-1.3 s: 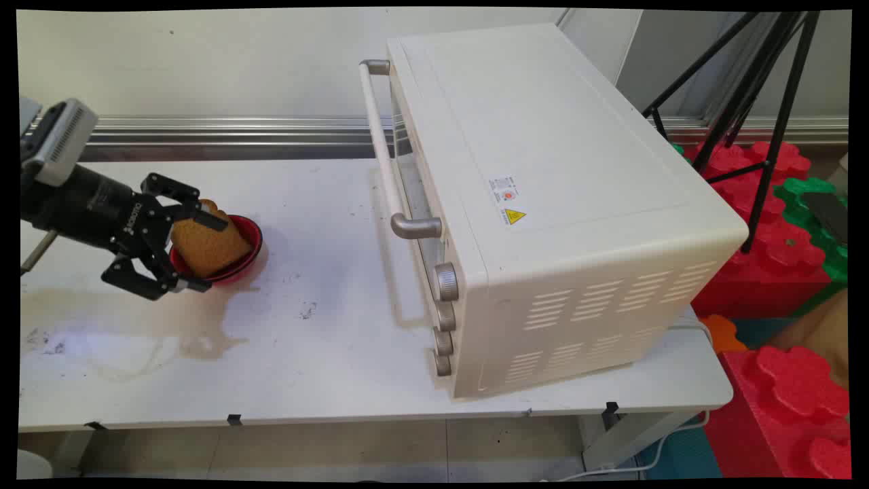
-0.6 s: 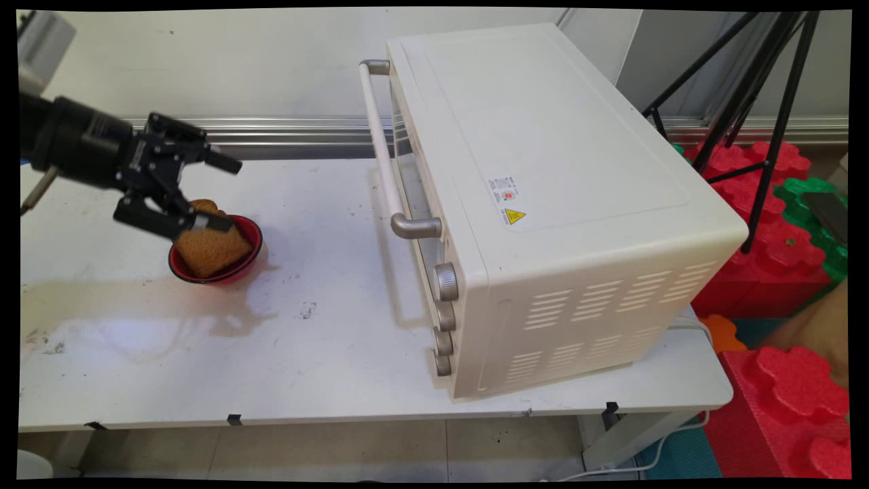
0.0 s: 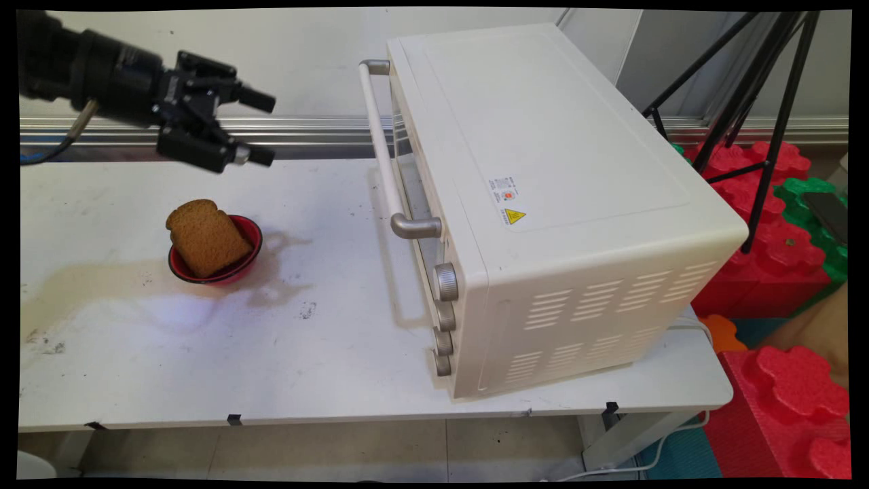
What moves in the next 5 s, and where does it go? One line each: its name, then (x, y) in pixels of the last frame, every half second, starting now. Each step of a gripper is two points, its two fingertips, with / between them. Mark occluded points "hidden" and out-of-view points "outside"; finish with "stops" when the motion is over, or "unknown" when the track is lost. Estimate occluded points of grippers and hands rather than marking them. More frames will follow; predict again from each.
oven door with handle: (410, 190) (410, 190) (410, 190) (410, 190) (410, 190) (409, 191) (401, 194) (393, 197) (382, 203) (364, 214) (346, 225)
black robot gripper: (273, 105)/(272, 159) (312, 94)/(315, 144) (350, 85)/(357, 133) (376, 95)/(383, 137) (396, 110)/(400, 132) (402, 125)/(400, 133) (391, 135)/(388, 142) (379, 144)/(376, 151) (365, 156)/(362, 163) (345, 177)/(342, 183) (324, 198)/(322, 204)

